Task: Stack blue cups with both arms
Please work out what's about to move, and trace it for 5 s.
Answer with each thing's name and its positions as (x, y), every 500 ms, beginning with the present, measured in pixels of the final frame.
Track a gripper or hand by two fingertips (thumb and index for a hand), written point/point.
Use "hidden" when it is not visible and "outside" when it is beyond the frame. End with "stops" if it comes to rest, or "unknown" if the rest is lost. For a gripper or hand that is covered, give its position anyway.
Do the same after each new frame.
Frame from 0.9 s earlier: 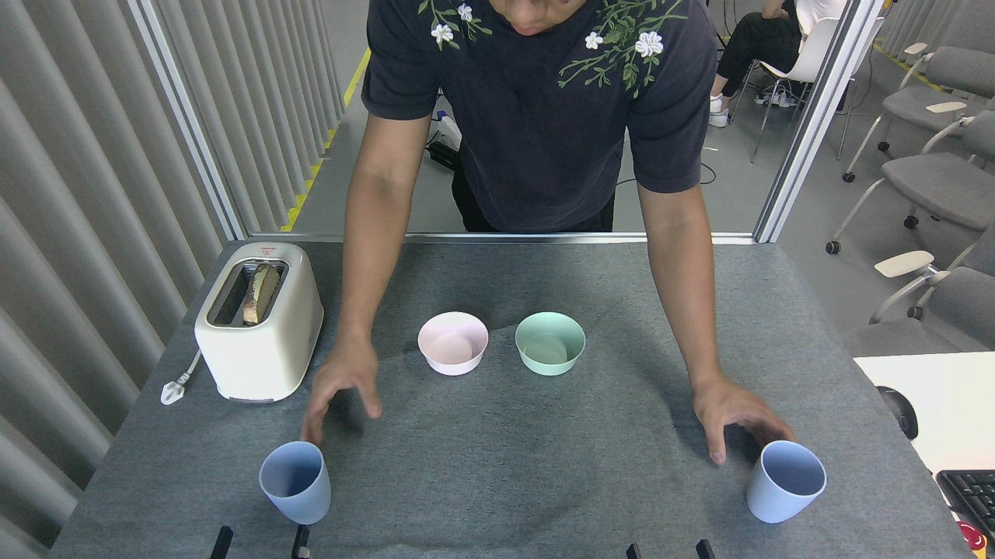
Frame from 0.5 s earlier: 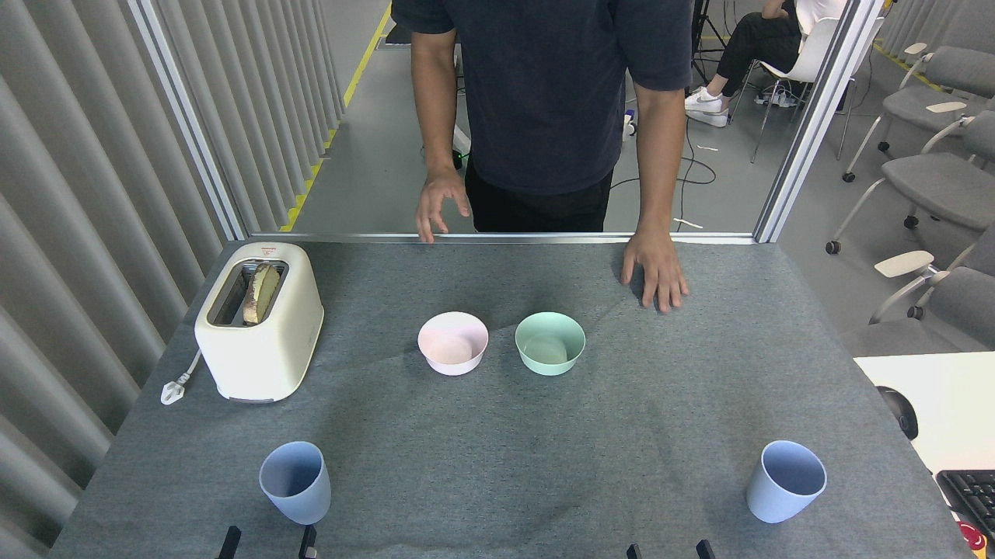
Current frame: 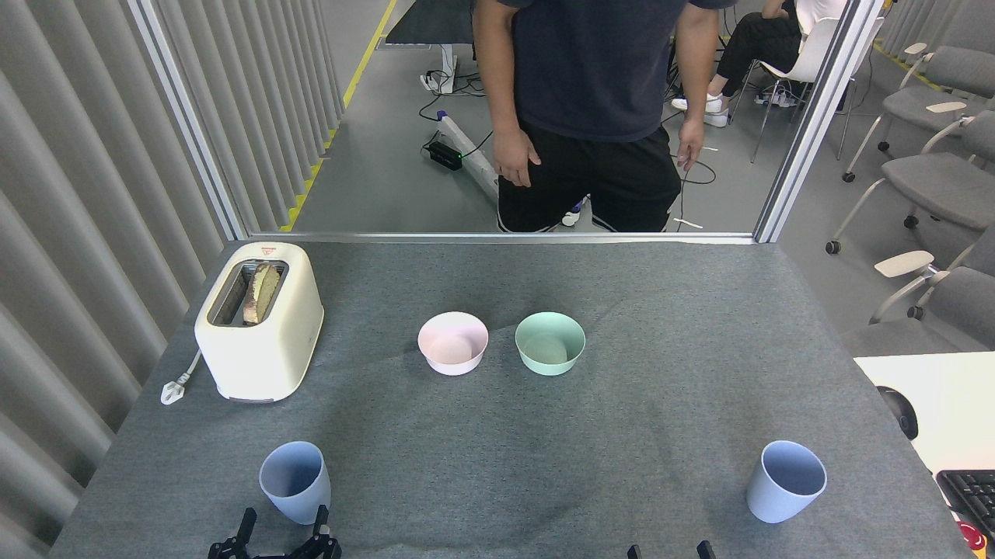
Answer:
blue cup: (295, 481) (295, 478) (295, 477) (340, 460) (476, 481) (504, 496) (491, 503) stops
left gripper: (250, 509)/(323, 506) (263, 486)/(334, 480) (266, 487)/(332, 477) (310, 475)/(375, 464) (444, 484)/(507, 494) (472, 491)/(534, 512) (457, 492)/(521, 521) (452, 506)/(518, 540) (420, 544)/(488, 556) (253, 557)/(326, 557) (242, 552)/(318, 550)
right gripper: (633, 547)/(704, 543) (631, 548)/(703, 545) (632, 548)/(703, 545) (632, 548)/(702, 545) (628, 548)/(698, 544) (627, 548)/(696, 543) (627, 548)/(696, 543) (627, 548)/(696, 543) (628, 549)/(698, 545) outside (774, 557)/(847, 557)
human hand on the left: (538, 163)/(525, 185) (745, 175)/(730, 186) (834, 224)/(815, 231) (955, 222)/(936, 229) (882, 157)/(865, 160) (824, 130)/(810, 133) (799, 133)/(787, 137) (822, 138)/(804, 147) (868, 129)/(844, 144) (878, 126)/(854, 140) (888, 131)/(864, 146)
human hand on the right: (679, 161)/(686, 172) (823, 155)/(834, 162) outside outside outside outside (983, 160)/(990, 170) outside outside outside outside

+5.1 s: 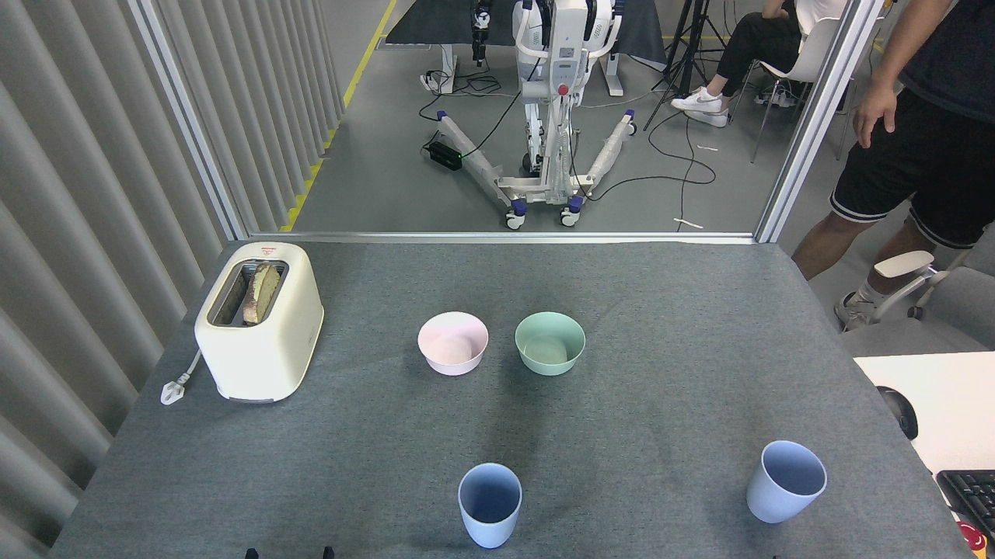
blue cup: (785, 481) (785, 481) (788, 480) (783, 464) (624, 404) (502, 430) (485, 458) (489, 471) (490, 486) stops
right gripper: (774, 557)/(847, 557) (749, 528)/(822, 519) (749, 491)/(822, 497) (744, 468)/(817, 485) (592, 416)/(660, 416) (471, 449)/(539, 436) (454, 477)/(522, 462) (457, 489)/(525, 472) (454, 495)/(525, 461) (490, 461)/(564, 433) (532, 438)/(606, 419)

